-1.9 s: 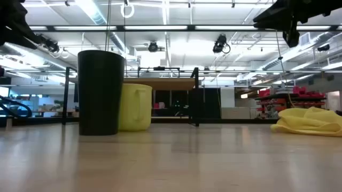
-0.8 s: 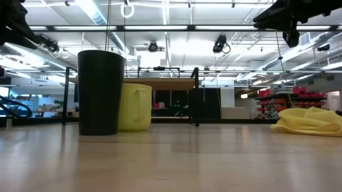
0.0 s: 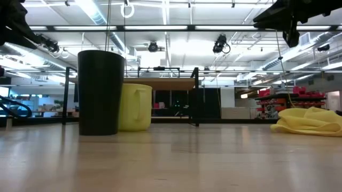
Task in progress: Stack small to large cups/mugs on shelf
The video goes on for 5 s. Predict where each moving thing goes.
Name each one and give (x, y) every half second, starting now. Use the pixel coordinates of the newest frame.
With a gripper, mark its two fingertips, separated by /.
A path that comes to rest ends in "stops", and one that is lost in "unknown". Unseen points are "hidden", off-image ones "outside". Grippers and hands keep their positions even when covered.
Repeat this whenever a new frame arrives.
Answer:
robot's left gripper: (38, 48)/(41, 43) (38, 48)/(41, 43) (38, 48)/(41, 43) (38, 48)/(41, 43) (38, 48)/(41, 43) (38, 48)/(41, 43) (51, 33)/(53, 27) outside outside (90, 18)/(93, 12) (85, 35)/(90, 27)
robot's right gripper: (253, 23)/(253, 27) (253, 23)/(253, 27) (253, 23)/(253, 27) (253, 23)/(253, 27) (252, 22)/(253, 27) (252, 22)/(253, 27) (251, 24)/(252, 29) (251, 23)/(252, 28) outside (261, 6)/(261, 11) (260, 32)/(261, 39)

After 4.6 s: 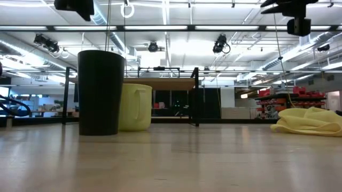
tall black cup: (100, 93) (100, 93) (100, 93) (102, 93) (104, 92) (106, 92) (91, 85) (125, 26) (142, 35) (126, 49) (122, 51)
robot's left gripper: (89, 23)/(92, 17) (84, 38)/(89, 30) (91, 57)/(96, 51) (93, 72)/(99, 69) (98, 71)/(102, 68) (101, 70)/(101, 69) (91, 61)/(91, 61) (117, 14)/(117, 14) (131, 25)/(131, 25) (116, 39)/(116, 39) (110, 42)/(110, 42)
robot's right gripper: (260, 10)/(261, 16) (260, 36)/(262, 43) (259, 43)/(262, 50) stops

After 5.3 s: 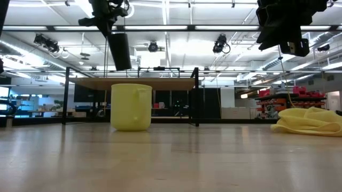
tall black cup: (120, 52) (123, 48) (103, 54) (104, 58) (102, 61) stops
robot's left gripper: (110, 41)/(110, 41) (113, 38)/(113, 38) (94, 41)/(94, 41) (95, 48)/(95, 48) (93, 50)/(94, 50) (91, 50)/(95, 49) (88, 42)/(94, 41) (76, 18)/(83, 15) (65, 6)/(69, 2) (6, 24)/(9, 22) outside
robot's right gripper: (258, 44)/(260, 50) (258, 44)/(260, 50) (257, 44)/(259, 50) (252, 45)/(255, 51) (251, 44)/(254, 50) (251, 44)/(254, 50) (251, 45)/(253, 50) (254, 43)/(256, 49) (260, 39)/(261, 46) stops

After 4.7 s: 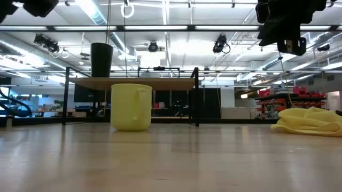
large yellow and white mug: hidden hidden hidden (2, 81) (12, 81) (12, 81) (16, 81) (65, 82) (73, 82) (76, 82) (98, 85)
robot's left gripper: outside outside outside outside outside outside outside (54, 70)/(55, 67) (56, 81)/(57, 80) outside (33, 70)/(35, 67)
robot's right gripper: (259, 39)/(261, 46) (264, 36)/(265, 43) (265, 36)/(266, 43) (265, 36)/(266, 43) (267, 35)/(268, 42) (267, 35)/(268, 42) (266, 35)/(268, 42) (266, 35)/(268, 42) (269, 33)/(270, 41) (283, 26)/(283, 34) (283, 35)/(283, 45)

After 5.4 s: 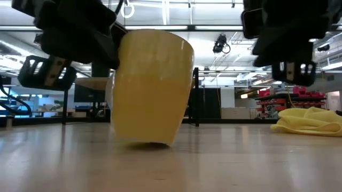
large yellow and white mug: (150, 88) (151, 90) (149, 91) (149, 91) (149, 91) (149, 91) (149, 91) (146, 91) (140, 92) (125, 93) (118, 94)
robot's left gripper: (109, 65)/(111, 63) (105, 58)/(106, 56) (51, 21)/(51, 21) (18, 63)/(18, 63) (31, 90)/(30, 88) (43, 97)/(43, 97) (85, 96)/(85, 96) (113, 100)/(113, 100) (111, 93)/(112, 92) (87, 87)/(87, 85) (81, 83)/(81, 82)
robot's right gripper: (255, 56)/(256, 67) (222, 60)/(224, 68) (222, 49)/(224, 57) outside/(216, 5) outside/(218, 5) outside outside (170, 39)/(171, 40) (167, 64)/(168, 65) (169, 75)/(169, 76) (160, 82)/(160, 82)

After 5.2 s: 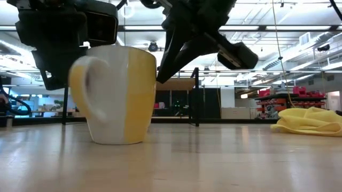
large yellow and white mug: (118, 94) (125, 93) (125, 93) (125, 93) (125, 93) (125, 93) (136, 93) (150, 94) (158, 94) (161, 93) (163, 92)
robot's left gripper: (81, 85)/(81, 82) (69, 84)/(68, 82) (56, 72)/(56, 72) (60, 63)/(60, 62) (67, 63)/(67, 61) (62, 77)/(61, 75) (84, 71)/(84, 69) (113, 75)/(113, 74) (113, 74)/(113, 73) (123, 63)/(124, 60) (123, 62)/(123, 60)
robot's right gripper: (161, 80)/(162, 80) (195, 31)/(195, 31) outside outside (172, 9)/(175, 12) (175, 25)/(188, 38) (172, 50)/(186, 61) (178, 57)/(192, 66) (183, 60)/(196, 69) (183, 74)/(197, 82) (186, 76)/(194, 80)

